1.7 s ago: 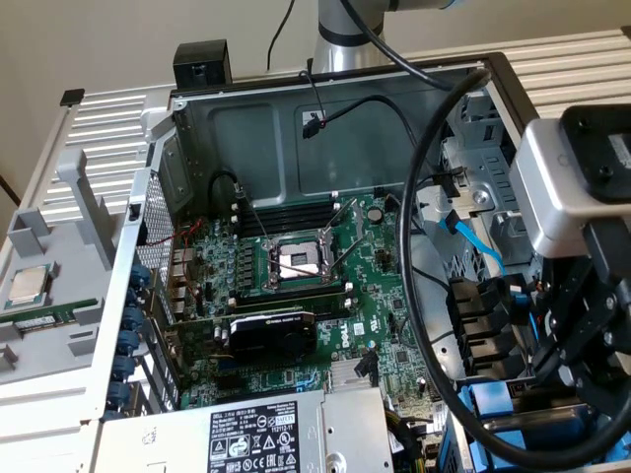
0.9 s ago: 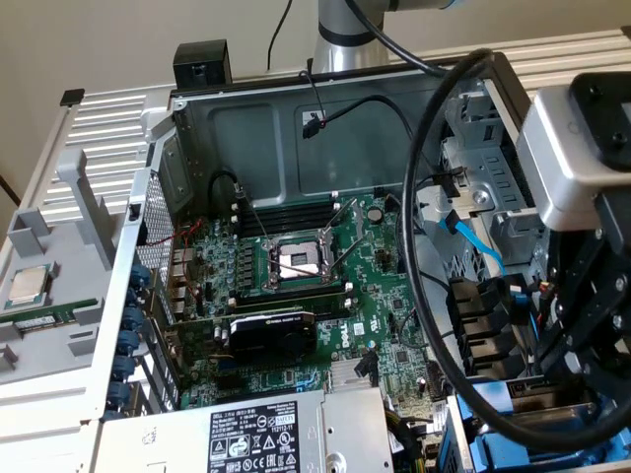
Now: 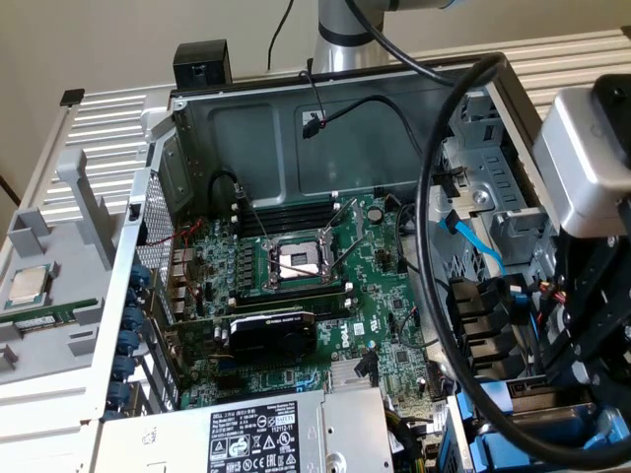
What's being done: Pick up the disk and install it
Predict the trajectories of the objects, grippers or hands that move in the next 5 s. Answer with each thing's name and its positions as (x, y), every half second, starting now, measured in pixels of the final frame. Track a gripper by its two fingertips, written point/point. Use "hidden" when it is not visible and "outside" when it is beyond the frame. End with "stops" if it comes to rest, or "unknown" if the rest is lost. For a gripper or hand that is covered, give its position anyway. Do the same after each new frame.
black robot gripper: (542, 365)/(552, 385) (541, 356)/(556, 396) (539, 349)/(558, 402) (539, 345)/(558, 401) (539, 344)/(558, 399) (542, 351)/(562, 405) (544, 356)/(564, 410) (543, 357)/(562, 411) (544, 359)/(563, 410) (546, 361)/(563, 409) (547, 368)/(560, 402)

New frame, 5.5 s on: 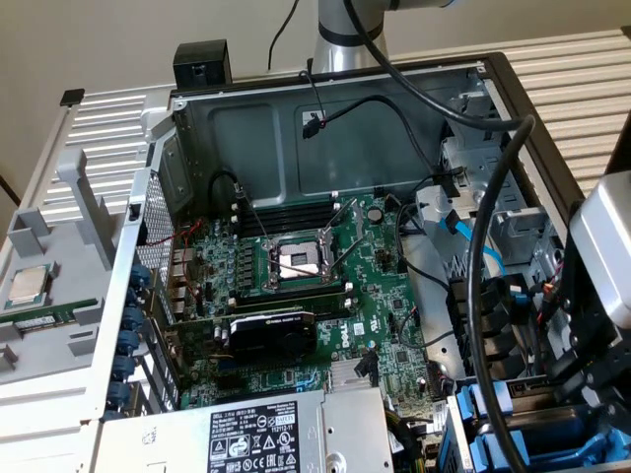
black robot gripper: (549, 374)/(557, 396) (545, 373)/(553, 393) (541, 371)/(548, 389) (536, 366)/(544, 384) stops

